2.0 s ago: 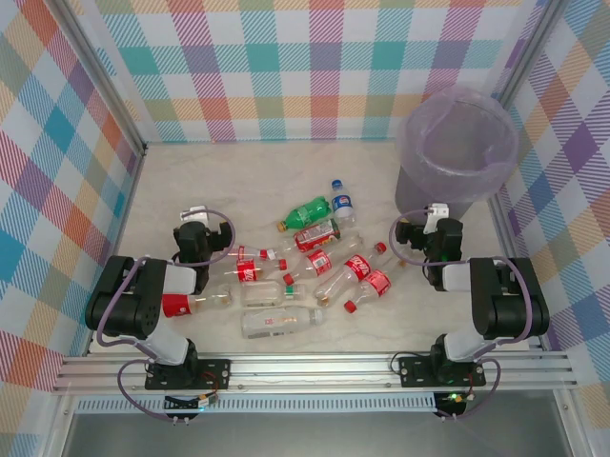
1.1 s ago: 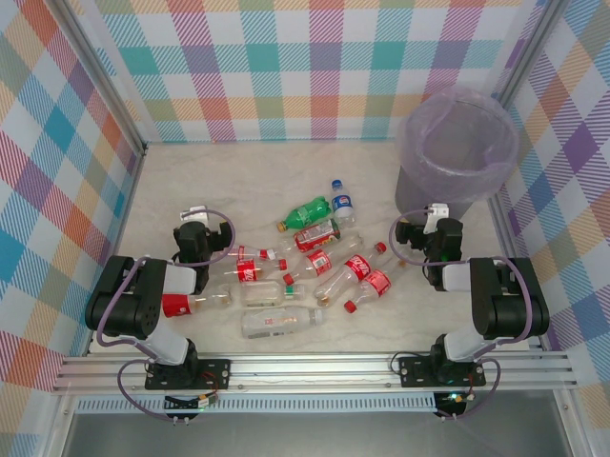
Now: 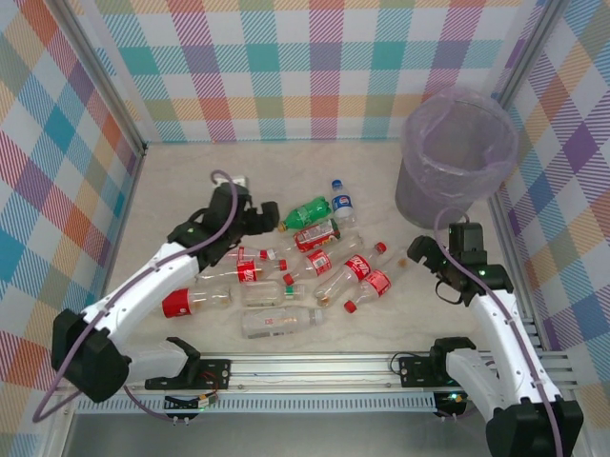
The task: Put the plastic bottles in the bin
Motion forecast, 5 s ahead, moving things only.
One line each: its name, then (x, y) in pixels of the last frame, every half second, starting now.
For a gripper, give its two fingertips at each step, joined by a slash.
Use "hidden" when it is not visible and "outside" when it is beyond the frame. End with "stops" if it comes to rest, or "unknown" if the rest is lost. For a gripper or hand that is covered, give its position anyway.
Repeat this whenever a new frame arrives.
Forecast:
clear cola bottle with red cap: (379, 281) (386, 278) (393, 279) (396, 265) (392, 192) (460, 127) (468, 143) (457, 157) hidden hidden hidden
robot's left gripper: (236, 213)/(271, 209) (278, 233)/(310, 231) (287, 237)/(318, 234) (299, 233)/(330, 230) (280, 227)/(311, 222) (265, 237)/(297, 232) (262, 240)/(295, 236) (260, 241)/(294, 238) (230, 244)/(265, 237) (170, 292)/(191, 259) (191, 311)/(201, 282)
robot's right gripper: (416, 249)/(445, 268) (382, 279)/(404, 297) (377, 271)/(392, 284) (397, 270)/(408, 277) (379, 185)/(391, 186) (461, 96)/(475, 101) (463, 138)/(476, 142) (448, 149)/(471, 157) (451, 122)/(484, 131) (424, 112)/(456, 118) (406, 146)/(432, 153)

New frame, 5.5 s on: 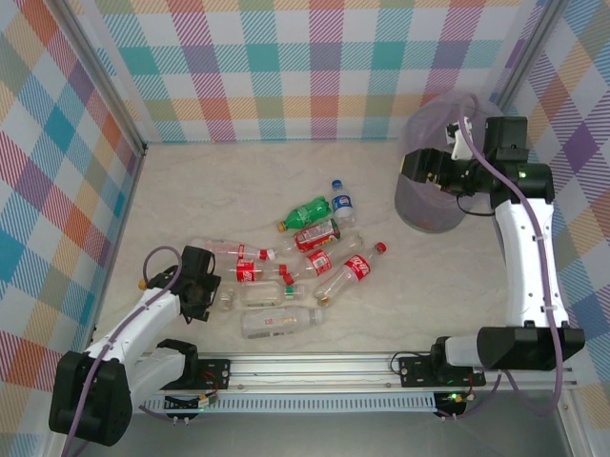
large bottle with orange cap: (192, 292) (189, 241) (294, 185) (342, 197) (355, 206) (363, 191) (403, 136) (429, 146) (456, 155) (459, 162) (448, 168)
robot's left gripper: (205, 308)/(213, 286) (179, 258)/(189, 240) (307, 209)/(323, 205) (341, 222)/(354, 222) (350, 230)/(363, 232) (343, 226)/(366, 231) (272, 226)/(304, 220) (219, 260)/(242, 235) (215, 276)/(237, 249) (219, 283)/(239, 257) (227, 280)/(241, 254)
robot's right gripper: (403, 167)/(428, 176) (411, 178)/(438, 185) (396, 170)/(416, 181) (356, 162)/(375, 176) (348, 166)/(362, 178) (351, 165)/(362, 173) (433, 74)/(448, 80) (508, 76)/(527, 83) (480, 118)/(496, 124) (465, 128)/(491, 137) (458, 117)/(495, 128)

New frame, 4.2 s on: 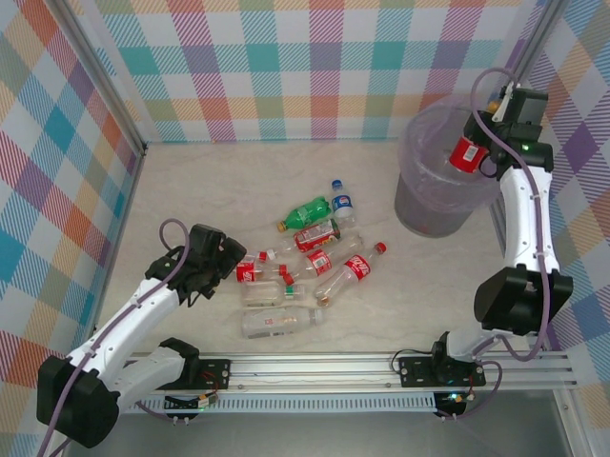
large bottle with orange cap: (466, 159) (455, 165) (446, 169) stops
clear cola bottle with red cap: (237, 271) (237, 271) (237, 273) (236, 277) (241, 268) (274, 236) (309, 217) (343, 222) (353, 220) (371, 201) (423, 151)
robot's left gripper: (216, 280)/(237, 254) (223, 280)/(242, 254) (227, 289)/(238, 262) (234, 288)/(240, 267) (229, 274)/(235, 258) (238, 241)/(248, 227) (316, 215)/(330, 216) (341, 219)/(352, 227) (355, 217)/(364, 223) (346, 212)/(366, 223) (280, 225)/(306, 217)
robot's right gripper: (475, 122)/(492, 128) (464, 117)/(499, 127) (451, 126)/(486, 138) (431, 161)/(459, 174) (427, 183)/(454, 196) (406, 196)/(426, 211) (378, 195)/(396, 204) (352, 186)/(368, 194) (336, 189)/(349, 195) (349, 179)/(362, 182) (416, 108)/(435, 110)

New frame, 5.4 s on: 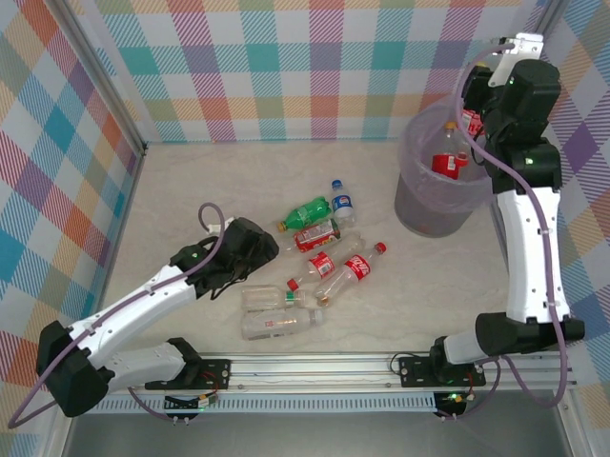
clear cola bottle with red cap: (476, 109) (462, 143) (466, 149) (470, 154) (474, 160) stops
robot's left gripper: (244, 262)/(269, 246) (233, 294)/(262, 277) (231, 286)/(259, 265) (241, 271)/(264, 250) (245, 263)/(268, 243) (247, 265)/(262, 252) (246, 258)/(257, 248) (237, 258)/(257, 238) (241, 259)/(256, 241) (240, 260)/(256, 242) (239, 260)/(250, 248)
robot's right gripper: (477, 66)/(500, 68) (467, 104)/(484, 106) (456, 122)/(483, 126) (449, 111)/(487, 118) (425, 148)/(453, 157) (417, 162)/(439, 173) (416, 160)/(436, 172) (416, 158)/(434, 170) (409, 175)/(425, 187) (403, 200)/(419, 210) (399, 212)/(415, 220)

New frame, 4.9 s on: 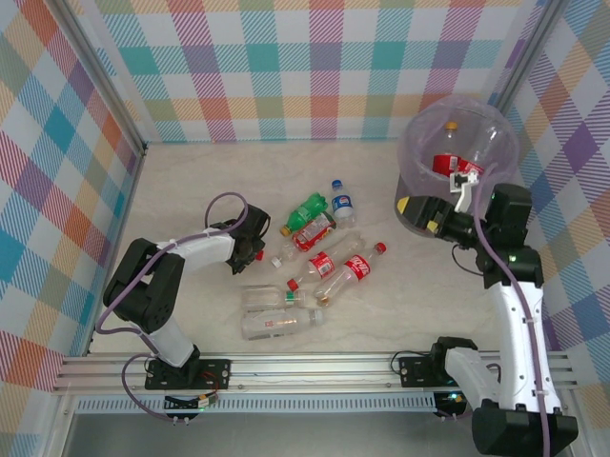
red-capped bottle with red and white label: (222, 245) (220, 246) (240, 205) (278, 218) (316, 230) (340, 238) (343, 239) (407, 180) (473, 135) (456, 150) (439, 169)
robot's left gripper: (239, 260)/(251, 247) (240, 260)/(247, 252) (252, 227)/(260, 223) (304, 232)/(312, 233) (324, 259)/(331, 262) (333, 265)/(339, 268) (335, 264)/(341, 268) (301, 241)/(330, 252) (258, 254)/(292, 252) (255, 259)/(288, 257) (249, 260)/(283, 261)
robot's right gripper: (400, 203)/(416, 211) (401, 205)/(417, 210) (371, 209)/(387, 209) (345, 200)/(363, 206) (343, 208)/(365, 214) (342, 208)/(360, 214) (347, 210)/(358, 213) (386, 136)/(401, 136) (482, 97)/(502, 99) (459, 123)/(478, 124) (441, 127)/(473, 132)

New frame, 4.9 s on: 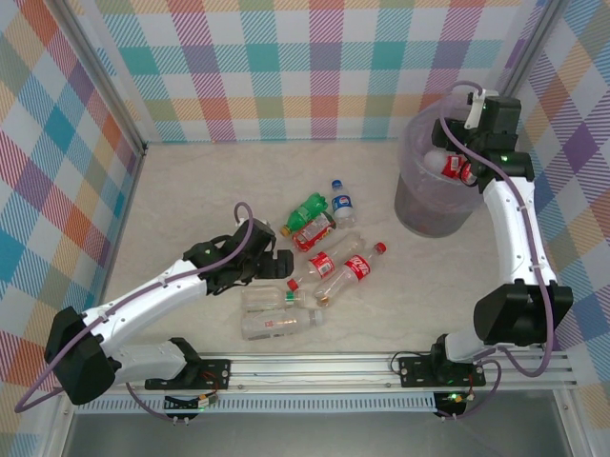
green bottle with yellow cap: (306, 212) (306, 212) (306, 212) (305, 212) (303, 212) (306, 213) (314, 217) (323, 222) (330, 224) (336, 227) (340, 228)
robot's left gripper: (251, 262)/(285, 261) (259, 257)/(293, 260) (279, 236)/(309, 243) (283, 206)/(309, 211) (289, 213)/(310, 217) (290, 214)/(306, 217) (286, 201)/(303, 204) (306, 226)/(323, 230) (316, 224)/(332, 227) (322, 227)/(338, 230) (330, 232)/(345, 234)
robot's right gripper: (443, 126)/(473, 130) (429, 138)/(460, 145) (395, 210)/(419, 215) (399, 214)/(422, 220) (398, 218)/(421, 224) (390, 217)/(411, 224) (366, 212)/(384, 218) (348, 210)/(367, 218) (337, 208)/(355, 216) (335, 207)/(351, 214) (340, 210)/(353, 216)

